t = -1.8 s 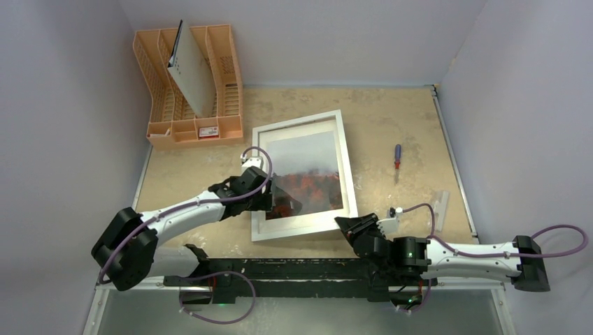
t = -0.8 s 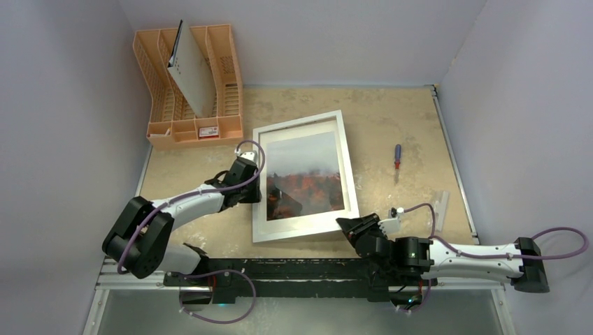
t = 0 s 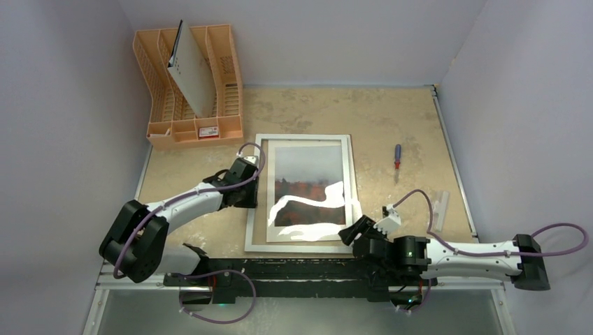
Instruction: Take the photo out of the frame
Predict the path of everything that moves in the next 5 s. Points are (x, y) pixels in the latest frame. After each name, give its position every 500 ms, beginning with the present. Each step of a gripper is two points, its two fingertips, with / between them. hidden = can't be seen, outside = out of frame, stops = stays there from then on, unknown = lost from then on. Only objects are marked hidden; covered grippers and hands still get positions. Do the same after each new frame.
white picture frame: (301, 192) (295, 193) (291, 193) stops
robot's left gripper: (251, 203)/(257, 203) (243, 203)/(249, 203) (237, 201)/(243, 201) (237, 202)/(243, 202) (236, 202)/(242, 202) (235, 202)/(243, 202) (233, 196)/(245, 195) (291, 201)/(301, 203) (327, 209)/(340, 213) (331, 210)/(344, 213) (333, 210)/(340, 212)
robot's right gripper: (341, 232)/(355, 240) (331, 232)/(350, 237) (337, 206)/(357, 212) (340, 213)/(357, 217) (342, 215)/(357, 220) (343, 217)/(359, 221) (335, 213)/(349, 217) (353, 200)/(368, 207) (366, 198)/(380, 209) (366, 202)/(379, 213) (361, 205)/(374, 216)

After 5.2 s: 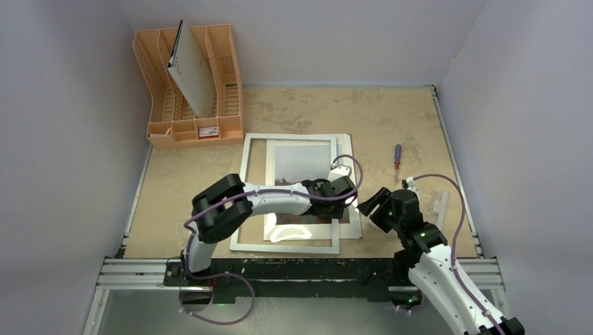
white picture frame: (288, 192) (286, 189) (284, 186) stops
robot's left gripper: (333, 210)/(340, 212) (329, 206)/(336, 208) (326, 206)/(333, 207) (322, 205)/(328, 207) stops
robot's right gripper: (358, 207)/(370, 216) (350, 213)/(360, 220) (346, 213)/(356, 219) (340, 214)/(349, 219) (348, 213)/(358, 218) (353, 220)/(363, 225) (353, 222)/(363, 227) (351, 223)/(359, 226) (350, 223)/(358, 227) (350, 228)/(358, 232) (351, 231)/(359, 234)

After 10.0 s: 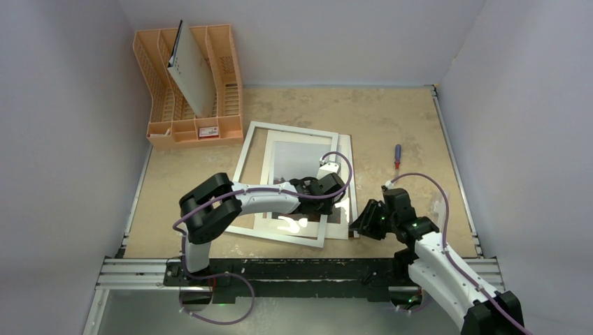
robot's right gripper: (351, 227)/(358, 231) (352, 223)/(360, 227) (352, 217)/(359, 221) (352, 218)/(358, 220) (352, 214)/(358, 217) (349, 219)/(355, 221) (349, 220)/(354, 222) (351, 223)/(357, 225) (351, 228)/(357, 230) stops

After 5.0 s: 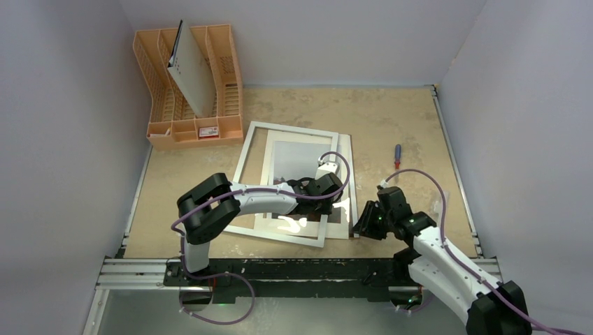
robot's right gripper: (353, 230)/(359, 232) (350, 228)/(356, 230) (352, 219)/(358, 222) (352, 217)/(358, 219) (351, 215)/(358, 217) (347, 213)/(353, 215) (350, 214)/(358, 216) (352, 230)/(361, 231) (350, 228)/(350, 228) (347, 229)/(357, 231) (346, 228)/(359, 230)

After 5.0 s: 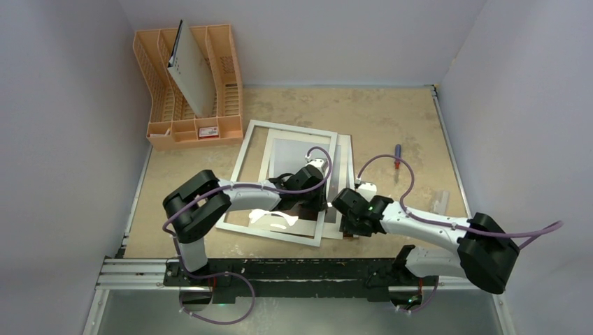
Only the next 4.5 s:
white picture frame: (281, 180) (281, 180) (281, 180) (281, 179) (283, 170) (283, 169) (281, 169) (277, 168) stops
robot's left gripper: (320, 203)/(325, 205) (320, 203)/(325, 205) (320, 203)/(325, 204) (320, 203)/(325, 204) (315, 197)/(320, 198) (314, 197)/(319, 198) (314, 197)/(319, 197) (305, 198)/(310, 199) stops
robot's right gripper: (346, 228)/(359, 230) (349, 231)/(358, 232) (348, 230)/(353, 231) (348, 230)/(352, 231) (333, 225)/(333, 225) (339, 214)/(342, 214) (346, 212)/(355, 216) (350, 156)/(356, 159) (339, 180)/(349, 182) (337, 222)/(346, 225)

